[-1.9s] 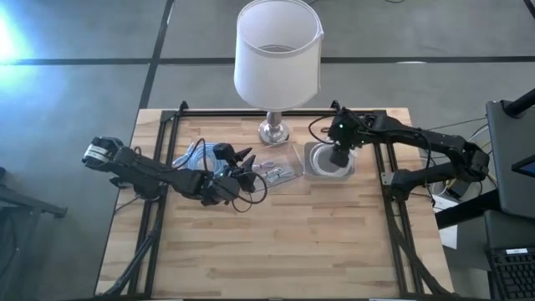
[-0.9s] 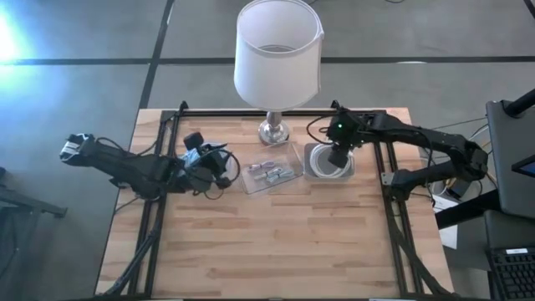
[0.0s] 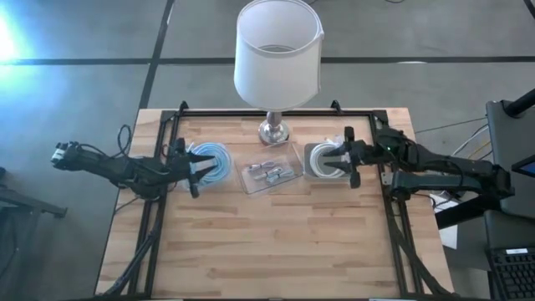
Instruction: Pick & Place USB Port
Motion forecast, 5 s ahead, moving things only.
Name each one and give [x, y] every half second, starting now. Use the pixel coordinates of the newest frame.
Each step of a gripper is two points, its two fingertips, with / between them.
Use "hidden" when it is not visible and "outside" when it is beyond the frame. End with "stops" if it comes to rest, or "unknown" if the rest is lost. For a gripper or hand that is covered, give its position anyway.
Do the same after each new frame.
robot's left gripper: [214, 156]/[216, 163] [210, 173]/[211, 181] stops
robot's right gripper: [324, 162]/[323, 156] [329, 167]/[329, 161] [332, 172]/[331, 165] [334, 173]/[334, 168] [333, 164]/[334, 160] stops

